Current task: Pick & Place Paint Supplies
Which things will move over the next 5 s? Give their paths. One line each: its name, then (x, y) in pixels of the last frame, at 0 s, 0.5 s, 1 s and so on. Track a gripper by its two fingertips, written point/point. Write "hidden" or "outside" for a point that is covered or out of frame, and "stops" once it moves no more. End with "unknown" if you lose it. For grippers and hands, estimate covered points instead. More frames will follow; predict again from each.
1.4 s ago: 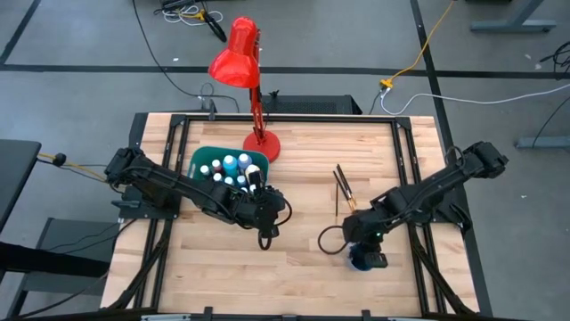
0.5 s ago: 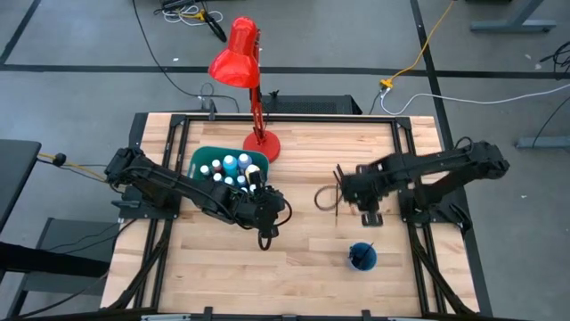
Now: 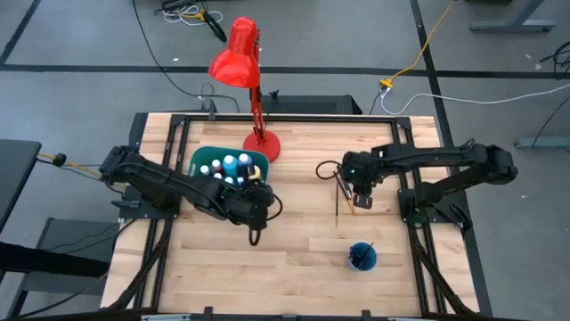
thin paintbrush with silver ferrule: (343, 185) (343, 185) (343, 185) (343, 185) (339, 188) (335, 191) (334, 195) stops
black paintbrush with yellow bristles: (345, 193) (344, 191) (343, 190) (343, 188) (341, 197) (339, 206) (338, 211) stops
slender black paintbrush: (337, 204) (337, 204) (337, 204) (337, 204) (336, 218) (335, 232) stops
robot's right gripper: (354, 191)/(355, 184) (353, 197)/(355, 192) (352, 195)/(355, 189) (353, 195)/(355, 190) (354, 196)/(354, 196) (351, 197)/(351, 195) (353, 193)/(355, 188) (354, 194)/(357, 186) (346, 195)/(349, 187) stops

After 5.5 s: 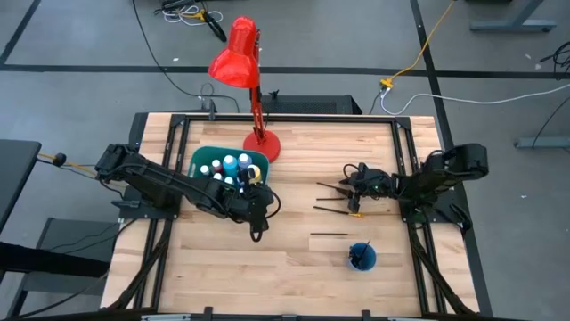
black paintbrush with brown bristles: (340, 190) (340, 190) (340, 190) (340, 190) (340, 190) (341, 190) (350, 188) (363, 222) (383, 245) (379, 253) hidden
robot's left gripper: (269, 191)/(271, 199) (269, 192)/(271, 199) (269, 192)/(271, 199) (269, 192)/(271, 199) (279, 187)/(281, 194) (294, 185)/(296, 192) (300, 190)/(302, 196) stops
robot's right gripper: (340, 192)/(342, 185) (327, 189)/(329, 181) (325, 188)/(326, 184) (322, 185)/(323, 184) (321, 185)/(321, 185) (316, 189)/(316, 188) (329, 196)/(329, 196) (344, 232)/(344, 232) (368, 254)/(368, 253) (365, 263)/(365, 262) (360, 263)/(362, 257)

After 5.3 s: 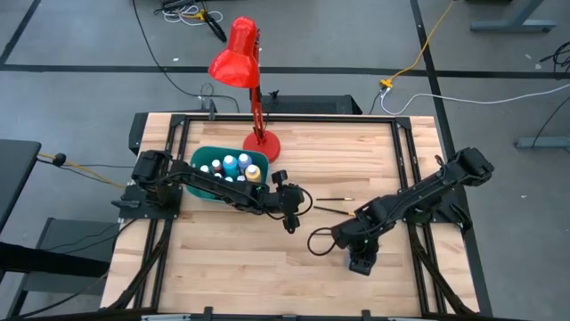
robot's right gripper: (362, 267)/(365, 259) (361, 265)/(362, 256) (357, 244)/(354, 233) (343, 209)/(342, 198) (336, 203)/(335, 194) (339, 195)/(340, 187) (338, 195)/(340, 188) (335, 199)/(336, 192) (326, 203)/(327, 195) (323, 198)/(323, 197) (320, 200)/(320, 199)

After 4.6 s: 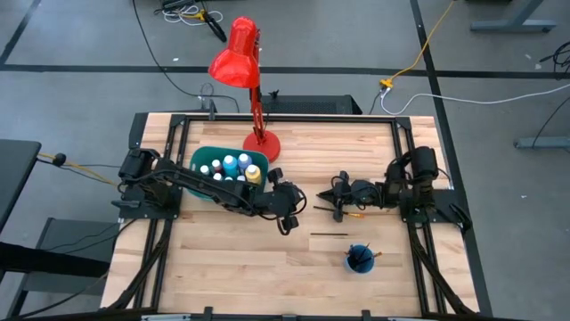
thin paintbrush with silver ferrule: (336, 198) (336, 198) (336, 198) hidden hidden hidden hidden hidden hidden hidden (356, 256)
robot's left gripper: (300, 190)/(303, 197) (300, 190)/(303, 197) (300, 191)/(303, 197) (300, 191)/(303, 198) (300, 189)/(302, 196) (305, 186)/(308, 193) (307, 190)/(309, 197) (307, 190)/(309, 197) (307, 191)/(309, 198) (328, 221)/(327, 228) (338, 214)/(338, 221)
robot's right gripper: (323, 198)/(323, 197) (320, 200)/(320, 199) (318, 200)/(318, 199) (333, 207)/(333, 206) (354, 241)/(354, 240) (366, 261)/(365, 260) (365, 264)/(364, 261) (361, 267)/(359, 256) (363, 273)/(360, 261) (364, 269)/(361, 259) (356, 249)/(352, 238)

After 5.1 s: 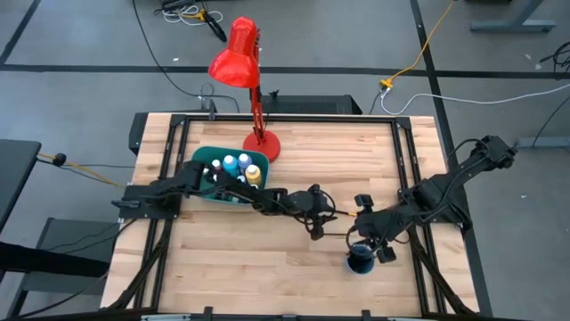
black paintbrush with yellow bristles: (338, 211) (338, 211) (338, 211) (338, 211) (338, 211) (338, 211) (338, 212) (336, 213) (336, 215) (341, 180) (347, 132)
robot's left gripper: (336, 213)/(337, 219) (336, 211)/(337, 218) (335, 209)/(336, 216) (304, 178)/(305, 185) (290, 173)/(292, 180) stops
robot's right gripper: (354, 244)/(350, 233) (345, 202)/(346, 192) (340, 205)/(340, 195) (334, 202)/(334, 193) (330, 210)/(330, 201) (327, 214)/(327, 206) (321, 204)/(324, 196) (315, 205)/(317, 200) (315, 203)/(316, 201) (311, 196)/(312, 193) (308, 196)/(308, 196)

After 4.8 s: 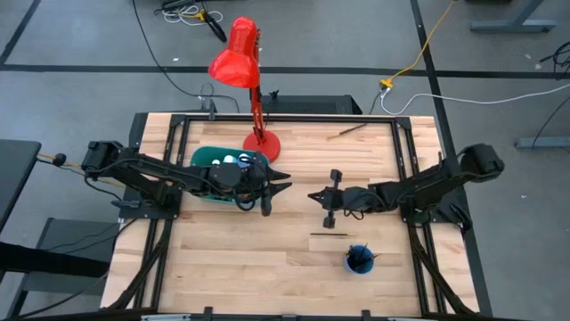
black paintbrush with yellow bristles: (347, 131) (347, 134) (347, 136) (347, 136) (347, 136) (347, 136) (347, 136) (347, 136) (353, 144) (353, 156) (353, 191)
robot's right gripper: (309, 196)/(309, 196) (310, 190)/(311, 187) (330, 166)/(332, 159) (339, 146)/(342, 140) (335, 145)/(337, 139) (337, 145)/(339, 138) (335, 148)/(335, 142) (336, 149)/(337, 143) (337, 143)/(337, 143) (334, 151)/(334, 151) (330, 188)/(330, 187)

